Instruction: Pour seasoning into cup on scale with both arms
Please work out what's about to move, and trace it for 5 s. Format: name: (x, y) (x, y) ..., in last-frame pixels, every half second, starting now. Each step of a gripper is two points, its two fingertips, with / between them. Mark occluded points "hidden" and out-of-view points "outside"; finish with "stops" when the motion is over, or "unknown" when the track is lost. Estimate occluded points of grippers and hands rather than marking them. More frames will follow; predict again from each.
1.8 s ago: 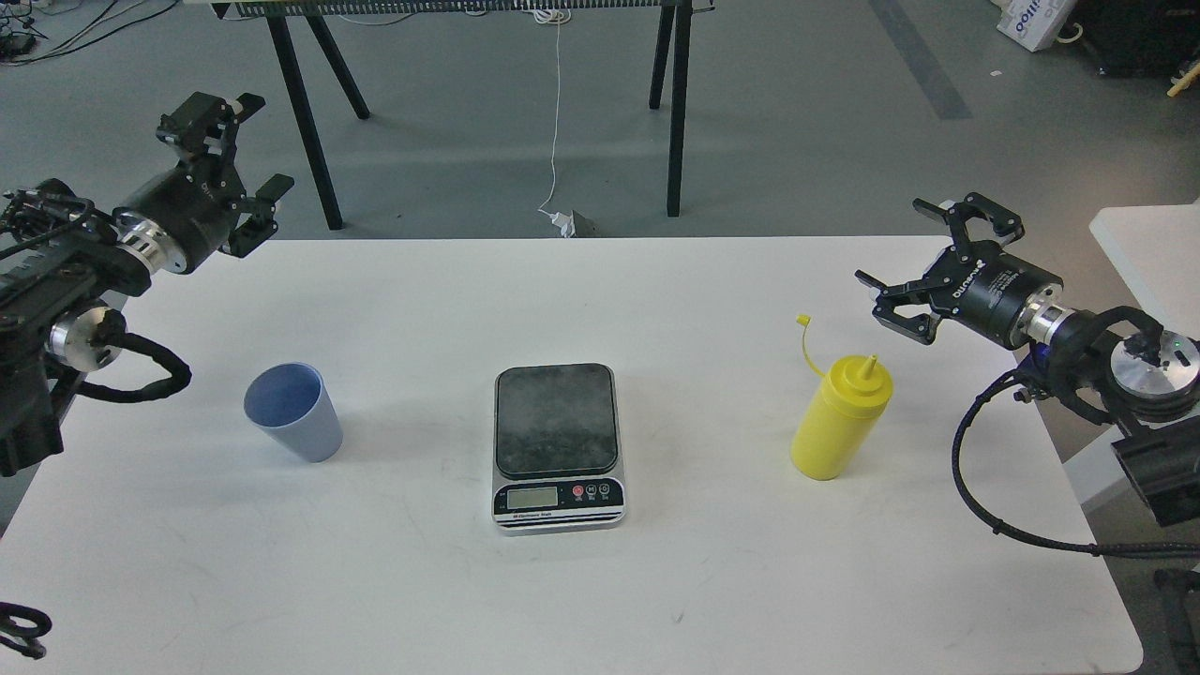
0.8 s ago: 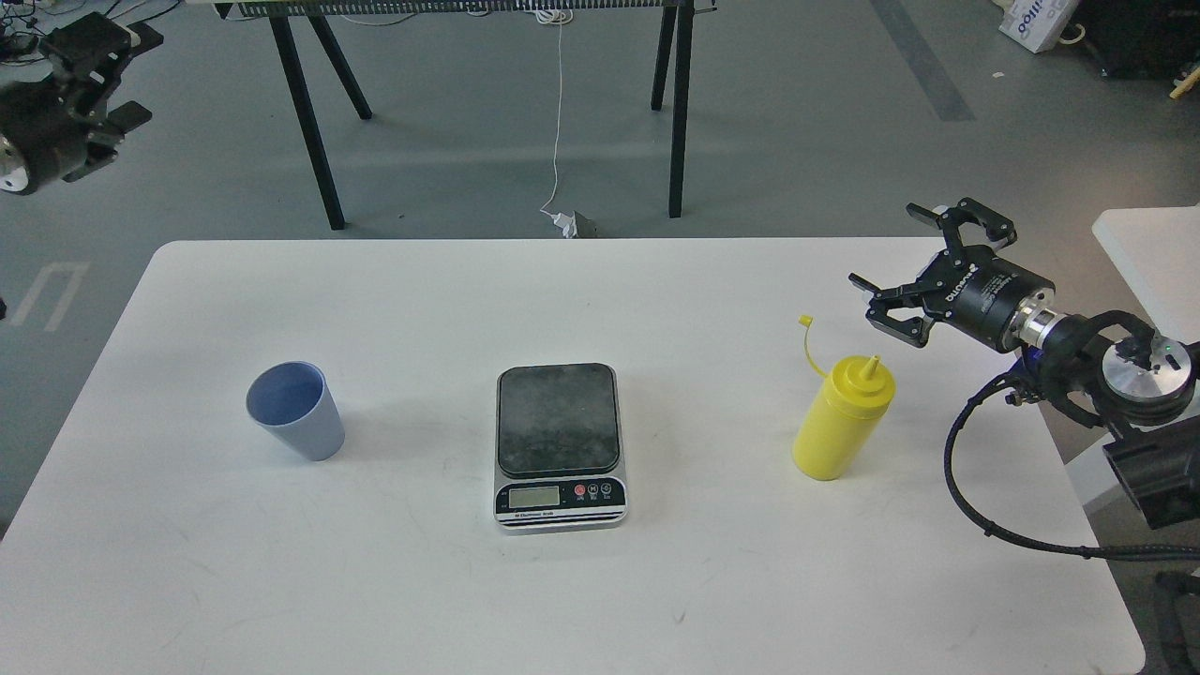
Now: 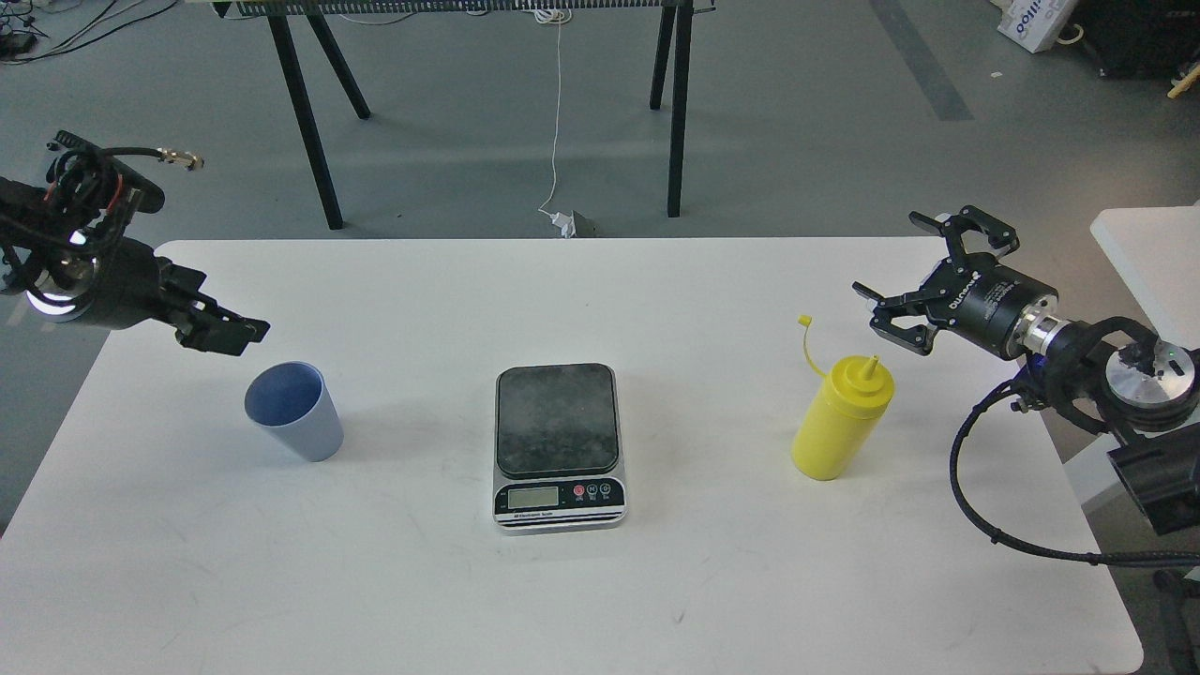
blue plastic cup: (294, 411) (294, 411) (294, 411) (294, 411) (294, 411) (307, 392) (430, 323) (516, 328) (525, 368) (538, 376) (555, 381)
robot's left gripper: (262, 335)/(205, 287) (310, 379)/(259, 334) (310, 390)/(257, 351) (305, 397)/(251, 362) (284, 401)/(272, 393) (277, 391)/(274, 389) (373, 239)/(369, 237) (518, 313)/(515, 310) (512, 359)/(509, 356) (523, 376)/(514, 369) (544, 337)/(505, 314)
robot's right gripper: (915, 215)/(861, 278) (915, 218)/(862, 281) (918, 224)/(865, 287) (919, 232)/(866, 294) stops

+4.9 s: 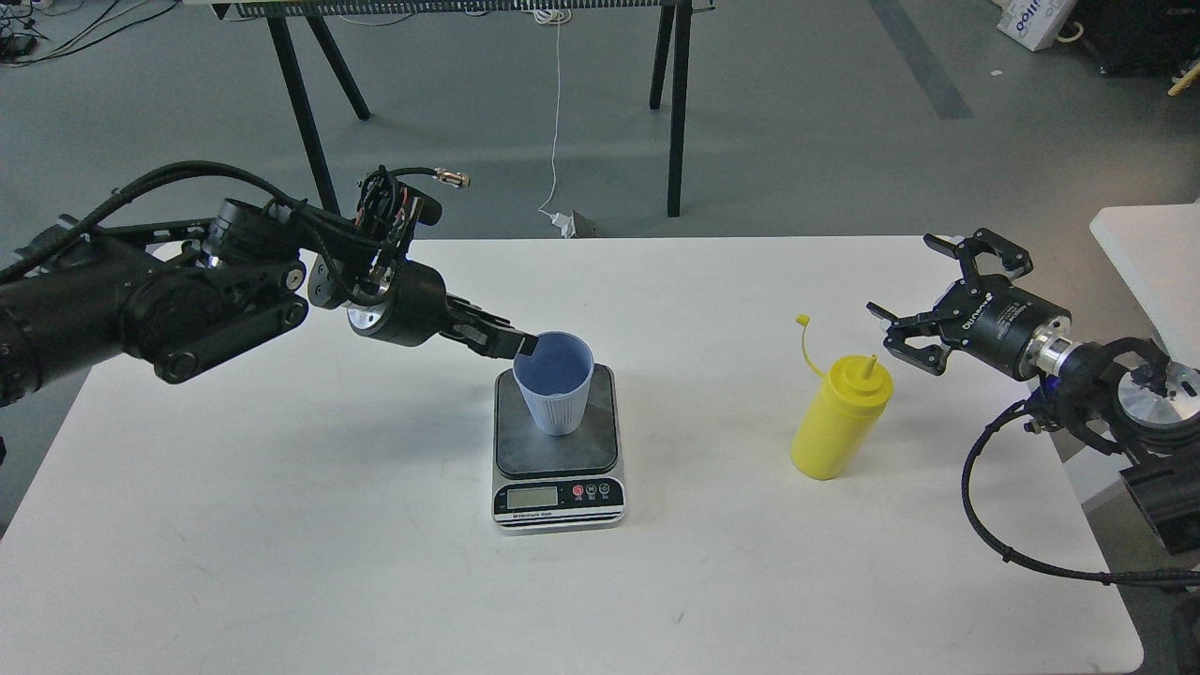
yellow squeeze bottle: (840, 416) (840, 416) (840, 416) (840, 416) (840, 416) (838, 413) (812, 371) (731, 258) (673, 201) (661, 228) (631, 264)
robot's left gripper: (536, 357)/(499, 333) (514, 199)/(468, 193) (455, 43)/(419, 76) (451, 77)/(417, 111) (440, 103)/(407, 138) (433, 123)/(401, 159) (431, 130)/(399, 165) (426, 129)/(396, 166) (364, 119)/(334, 160) (349, 136)/(319, 176) (345, 140)/(314, 181)
robot's right gripper: (930, 238)/(877, 299) (912, 74)/(850, 150) (1119, 212)/(1039, 223) (978, 419)/(916, 431) (880, 434)/(821, 455) (878, 397)/(818, 420) (797, 373)/(795, 375) (704, 219)/(703, 220) (665, 187)/(665, 189) (639, 228)/(640, 229) (613, 273)/(613, 275)

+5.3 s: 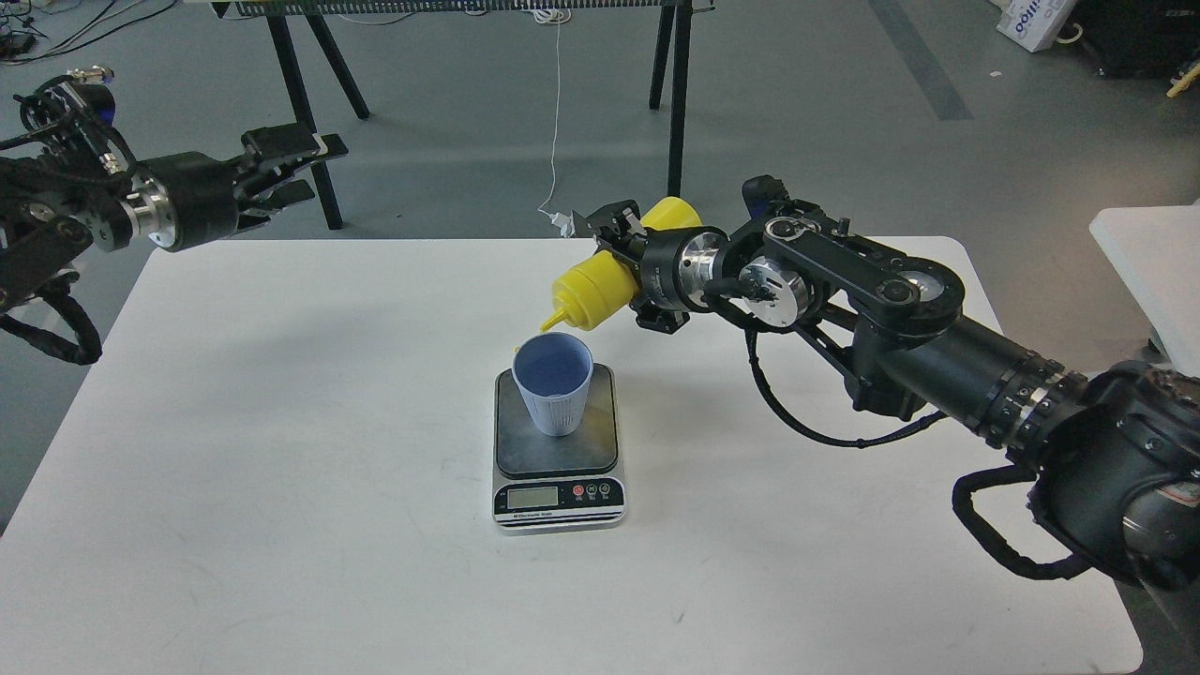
yellow squeeze bottle: (623, 264) (620, 255) (616, 247) (613, 236) (632, 200) (773, 114) (906, 324) (858, 370) (841, 379) (845, 391) (856, 405)
robot's left gripper: (344, 148)/(313, 188) (344, 152)/(313, 192) (344, 156)/(313, 196) (354, 164)/(323, 204) (354, 166)/(324, 207) (354, 171)/(323, 211) (357, 187)/(328, 228) stops
robot's right gripper: (602, 267)/(602, 269) (595, 252)/(596, 253) (594, 250)/(595, 251) (590, 244)/(591, 245) (590, 210)/(592, 212) (681, 65)/(680, 67) (889, 283)/(888, 284) (844, 338)/(830, 346) (851, 340)/(804, 367) (859, 346)/(801, 380) (921, 411)/(857, 448)

